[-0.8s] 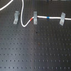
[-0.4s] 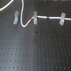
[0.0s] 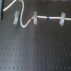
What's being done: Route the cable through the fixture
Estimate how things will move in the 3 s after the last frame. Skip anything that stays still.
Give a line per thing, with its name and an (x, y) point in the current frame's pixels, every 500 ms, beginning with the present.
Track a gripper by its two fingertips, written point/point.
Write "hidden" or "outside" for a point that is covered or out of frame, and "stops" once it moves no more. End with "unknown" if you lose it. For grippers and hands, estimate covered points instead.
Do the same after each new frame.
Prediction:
white cable with colored bands: (30, 21) (30, 22) (30, 22) (30, 22) (30, 21) (31, 19) (32, 17)
robot gripper: (20, 1)/(20, 0) (18, 6)/(19, 5) (16, 11)/(17, 10) (15, 14)/(16, 12) (13, 13)/(15, 12) (11, 13)/(13, 11) (8, 12)/(10, 11)

